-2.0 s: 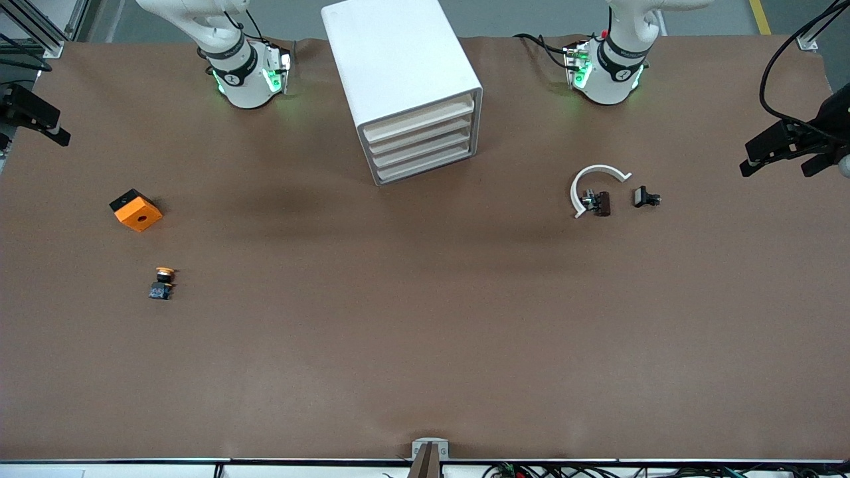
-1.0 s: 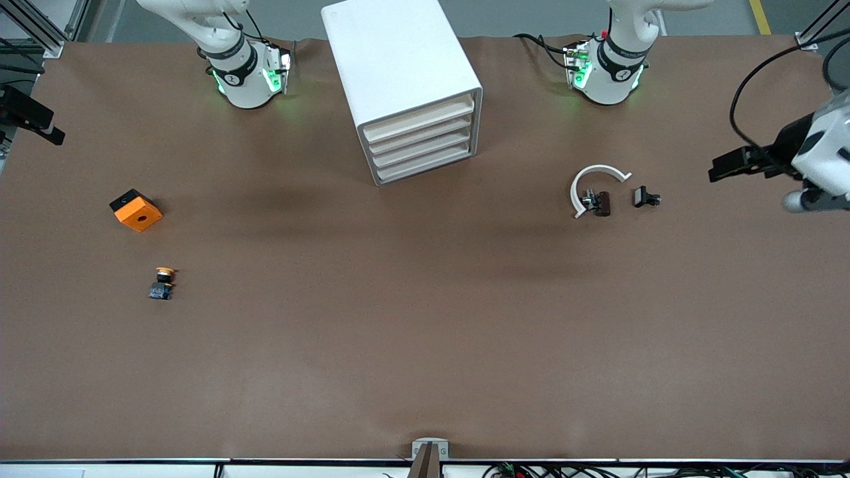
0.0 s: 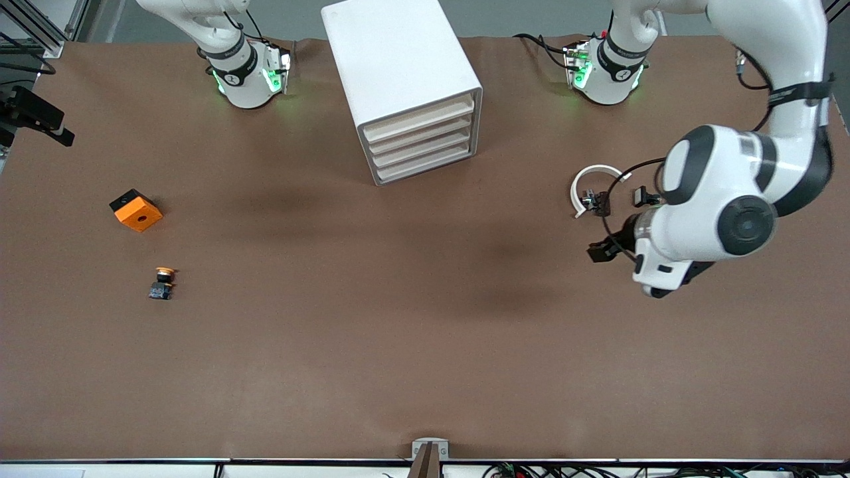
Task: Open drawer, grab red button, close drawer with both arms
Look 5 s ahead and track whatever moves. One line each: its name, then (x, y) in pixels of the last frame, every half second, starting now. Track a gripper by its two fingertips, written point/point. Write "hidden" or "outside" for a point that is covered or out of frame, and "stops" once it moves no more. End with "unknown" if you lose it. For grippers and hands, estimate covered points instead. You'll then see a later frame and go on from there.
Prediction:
robot's left gripper: (596, 247)/(632, 225) (525, 236)/(546, 202) (487, 210)/(499, 175) (469, 182)/(481, 149) (459, 172)/(471, 141) (464, 153)/(470, 134) (458, 134)/(463, 120) (458, 132)/(463, 119) (462, 128)/(465, 116) (459, 119)/(461, 111) (459, 118)/(460, 115)
robot's right gripper: (14, 141)/(70, 141) (12, 143)/(69, 142) (11, 144)/(68, 143) (9, 145)/(67, 141) (9, 144)/(67, 140) (9, 143)/(67, 140) (2, 142)/(61, 139) outside/(51, 140) (8, 160)/(62, 159) (34, 188)/(83, 187) (28, 200)/(76, 200)

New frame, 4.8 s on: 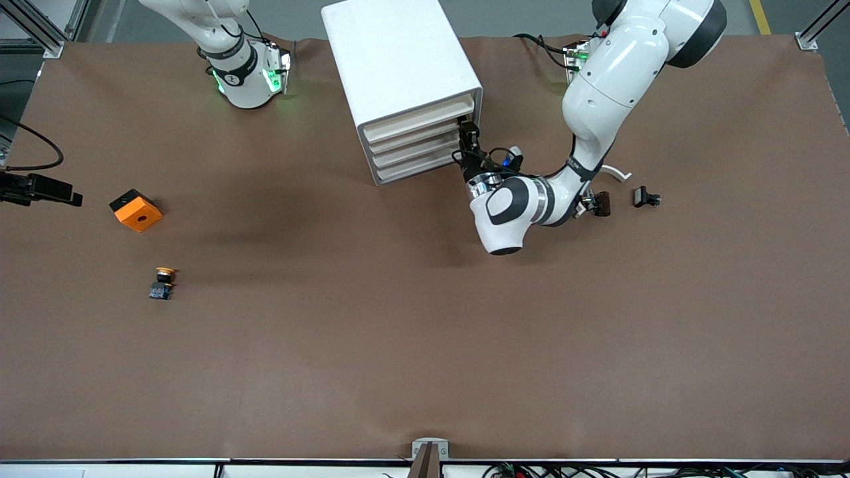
white cabinet drawer: (406, 96) (406, 97) (417, 121) (427, 143) (429, 149) (432, 154) stops
robot's left gripper: (459, 118)/(460, 115) (460, 120)/(460, 117) (470, 143)/(471, 140) (482, 162)/(482, 159) (486, 168)/(486, 165) (488, 172)/(488, 168) (494, 190)/(496, 173) (495, 197)/(500, 172) (515, 195)/(524, 163) (558, 214)/(578, 181) (609, 249)/(639, 221)
robot's right gripper: (31, 200)/(78, 200) (29, 200)/(77, 201) (25, 198)/(75, 200) (23, 200)/(74, 203) (65, 193)/(110, 210) (143, 158)/(178, 190) (230, 128)/(258, 167) (332, 91)/(355, 130) (389, 95)/(409, 132) (418, 117)/(435, 152) (439, 125)/(455, 158)

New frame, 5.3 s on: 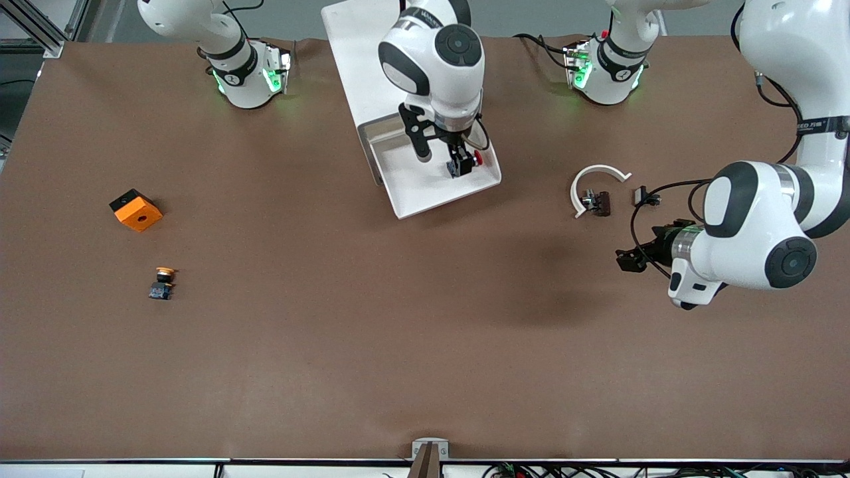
red push button with black body: (464, 163) (464, 163) (464, 163) (464, 163) (467, 165) (460, 170) (389, 179) (317, 190) (234, 224) (217, 251) (211, 270)
robot's left gripper: (619, 254)/(652, 232) (630, 257)/(670, 249) (632, 250)/(675, 248) (585, 265)/(624, 260) (586, 270)/(625, 263) (584, 271)/(622, 264) (559, 271)/(597, 262) (511, 265)/(548, 255) (475, 249)/(511, 239) (447, 233)/(483, 222) (428, 215)/(463, 206)
robot's right gripper: (443, 138)/(457, 171) (443, 151)/(456, 183) (443, 153)/(457, 184) (448, 159)/(459, 182) (456, 167)/(463, 180) (448, 175)/(457, 189) (388, 183)/(401, 197) (299, 206)/(316, 216) (223, 238)/(240, 244) (207, 265)/(223, 269) (199, 283)/(214, 286)

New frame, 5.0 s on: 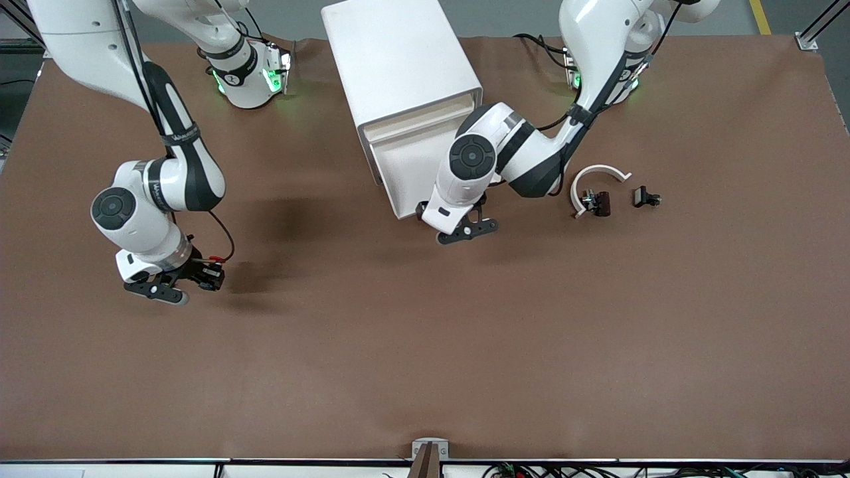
white cabinet drawer: (433, 158) (427, 148) (420, 135) (411, 109) (408, 98) stops
robot's left gripper: (429, 216)/(464, 207) (420, 205)/(454, 195) (411, 195)/(446, 186) (395, 174)/(429, 165) (388, 163)/(422, 154) (383, 157)/(417, 148) (381, 158)/(415, 149) (388, 181)/(423, 169) (443, 236)/(477, 220) (546, 255)/(585, 243) (640, 242)/(682, 237)
robot's right gripper: (200, 282)/(215, 286) (198, 285)/(212, 288) (187, 285)/(201, 288) (196, 285)/(210, 288) (197, 285)/(210, 288) (197, 286)/(211, 289) (200, 292)/(215, 295) (201, 295)/(216, 297) (196, 294)/(221, 298) (188, 293)/(221, 298) (166, 285)/(202, 289)

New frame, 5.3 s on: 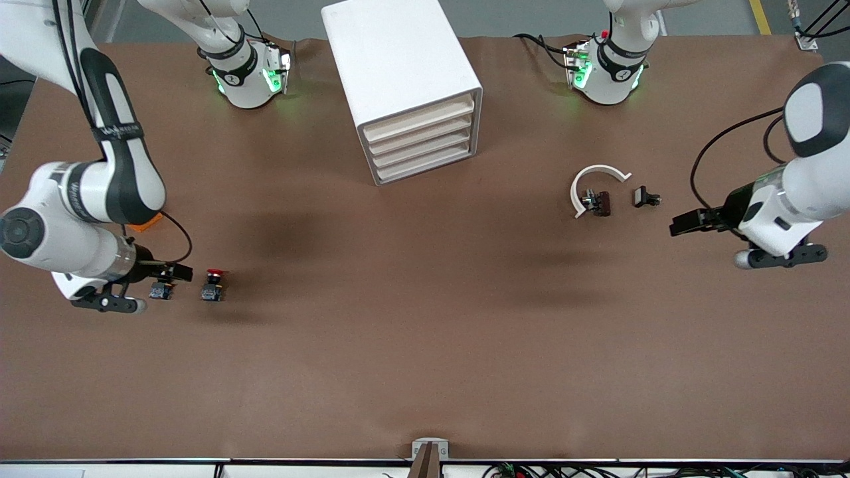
robot's left gripper: (673, 232)/(716, 228) (723, 209)/(772, 204) (765, 193)/(821, 191) (749, 195)/(805, 195) (749, 196)/(805, 196) (751, 196)/(807, 195) (744, 191)/(802, 192) stops
robot's right gripper: (148, 272)/(186, 277) (94, 241)/(139, 247) (44, 200)/(94, 206) (45, 199)/(96, 204) (24, 192)/(78, 198) (5, 181)/(63, 186) (15, 157)/(70, 172) outside/(46, 163) outside/(53, 147) outside/(54, 143) outside/(47, 143)

